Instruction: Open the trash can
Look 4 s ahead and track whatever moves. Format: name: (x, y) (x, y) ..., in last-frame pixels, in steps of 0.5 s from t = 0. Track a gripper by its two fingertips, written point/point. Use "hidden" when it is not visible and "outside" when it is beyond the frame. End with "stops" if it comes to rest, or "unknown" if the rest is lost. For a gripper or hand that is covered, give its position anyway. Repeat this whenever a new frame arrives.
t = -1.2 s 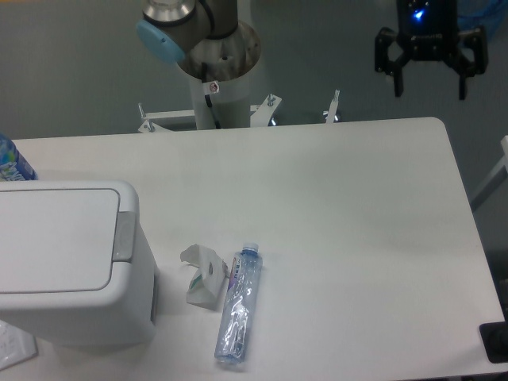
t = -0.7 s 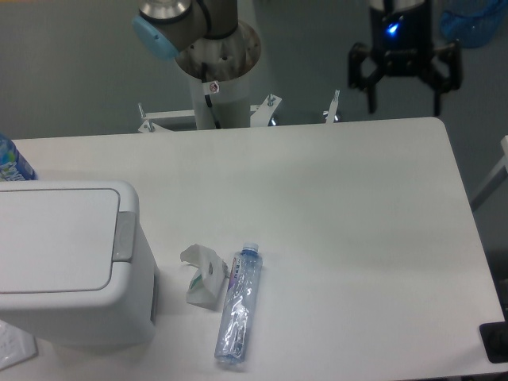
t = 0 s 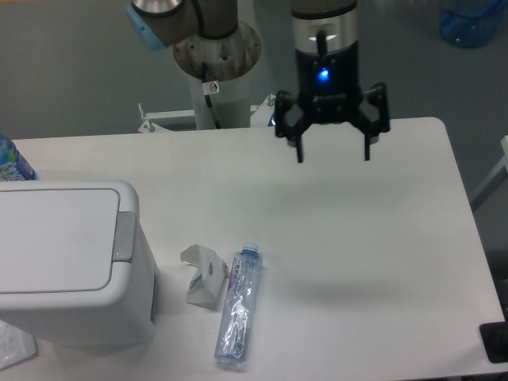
white trash can lid: (56, 240) (56, 240) (56, 240) (56, 240) (56, 240) (56, 240) (56, 240) (55, 237) (37, 226)
gripper: (367, 156)/(305, 159) (313, 173)/(251, 179) (263, 211)/(199, 214) (229, 224)/(166, 224) (205, 230)/(142, 226) (196, 233)/(133, 230) (193, 236)/(131, 233) stops

